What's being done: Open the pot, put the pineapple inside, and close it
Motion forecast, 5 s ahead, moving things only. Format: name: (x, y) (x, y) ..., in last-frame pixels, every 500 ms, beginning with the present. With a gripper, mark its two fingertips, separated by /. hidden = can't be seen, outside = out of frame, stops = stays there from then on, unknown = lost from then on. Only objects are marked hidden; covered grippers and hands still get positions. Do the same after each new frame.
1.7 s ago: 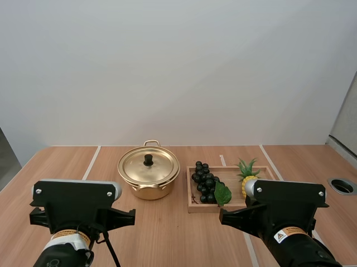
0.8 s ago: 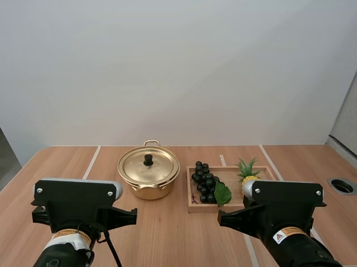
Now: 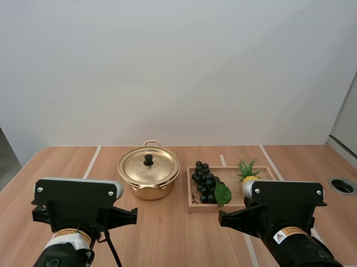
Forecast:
robot's left gripper: (100, 189)/(100, 189) (100, 122)/(100, 122) outside outside (111, 1)/(111, 1) (133, 66)/(133, 66) (141, 111)/(141, 111) (137, 130)/(155, 137) (141, 148)/(159, 155) (139, 154)/(157, 162) (145, 159)/(154, 163)
robot's right gripper: (250, 199)/(250, 199) (286, 117)/(287, 117) (339, 36)/(344, 36) outside (291, 29)/(292, 29) (269, 100)/(270, 100) (262, 122)/(262, 122) (259, 150)/(259, 150) stops

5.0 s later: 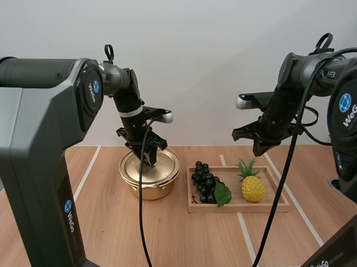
gold pot lid with black knob: (150, 165) (154, 161) (158, 128) (156, 81) (154, 68) (153, 66) (153, 66) (147, 41) (142, 17) hidden hidden
yellow toy pineapple: (252, 183) (252, 183) (252, 183) (252, 183) (252, 183) (251, 183) (252, 183) (254, 149) (246, 114) (198, 113) (160, 135)
robot's left gripper: (145, 159)/(154, 163) (149, 159)/(156, 162) (155, 122)/(162, 126) (150, 72)/(158, 78) (146, 60)/(155, 67) (145, 59)/(154, 65) (145, 59)/(154, 65) (145, 59)/(154, 65) outside outside outside
robot's right gripper: (257, 152)/(257, 152) (257, 152)/(257, 152) (254, 152)/(256, 151) (240, 168)/(266, 166) (241, 184)/(267, 183) (239, 198)/(263, 197) (240, 193)/(264, 191) (241, 186)/(261, 184) (236, 118)/(258, 116) (179, 121)/(199, 115) (147, 156)/(165, 147)

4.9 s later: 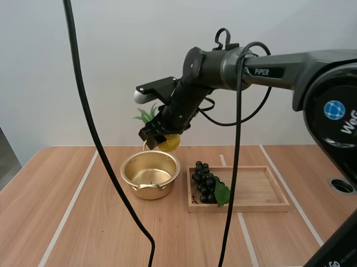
gold pot lid with black knob: hidden hidden hidden hidden hidden hidden hidden hidden hidden (128, 19) (142, 104)
yellow toy pineapple: (161, 132) (160, 146) (159, 160) (157, 170) (156, 172) (154, 174) stops
robot's left gripper: outside outside outside outside outside outside outside outside outside (122, 2)/(133, 8) (137, 107)/(146, 110)
robot's right gripper: (149, 146)/(167, 137) (147, 173)/(163, 163) (147, 179)/(163, 169) (148, 183)/(163, 173) (146, 184)/(163, 173) (145, 182)/(163, 170) (137, 145)/(155, 134) (186, 76)/(210, 66) (266, 26)/(293, 19) (267, 75)/(267, 75) (263, 117)/(263, 117)

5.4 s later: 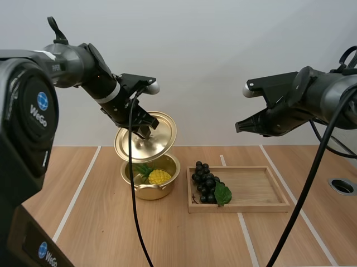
gold pot lid with black knob: (146, 137) (148, 154) (150, 162) stops
robot's left gripper: (141, 134)/(149, 136) (144, 151)/(151, 153) (146, 158)/(153, 160) (146, 159)/(153, 161) (146, 161)/(154, 163) (143, 160)/(160, 164) (140, 114)/(160, 120) outside outside outside (35, 4)/(35, 4)
robot's right gripper: (262, 130)/(263, 130) (263, 131)/(263, 131) (263, 136)/(263, 136) (263, 137)/(263, 137) (263, 137)/(263, 137) (263, 137)/(263, 137) (263, 137)/(263, 137) (265, 132)/(265, 132) (275, 99)/(275, 99) (301, 29)/(301, 29) (305, 14)/(305, 14)

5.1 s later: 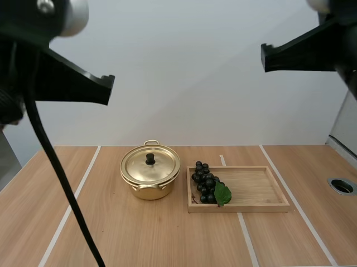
robot's left gripper: (40, 22)/(40, 22) (68, 78)/(68, 78) (84, 130)/(84, 130) (97, 166)/(97, 166) (99, 174)/(99, 174) (102, 183)/(102, 183) (103, 187)/(103, 187) (103, 187)/(103, 187) (104, 192)/(104, 192) stops
robot's right gripper: outside (303, 77)/(303, 76) (273, 138)/(273, 138) (264, 162)/(264, 162) (260, 177)/(260, 177) (254, 191)/(254, 191) (253, 197)/(253, 197) (262, 199)/(269, 199) (256, 198)/(267, 199) (260, 196)/(260, 196) (254, 197)/(254, 197)

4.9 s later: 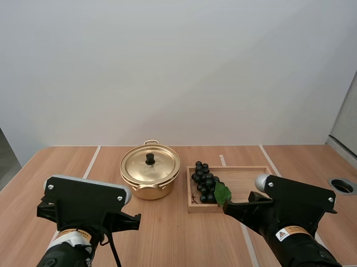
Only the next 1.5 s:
robot's right gripper: (254, 197)/(254, 197) (263, 198)/(263, 198) stops

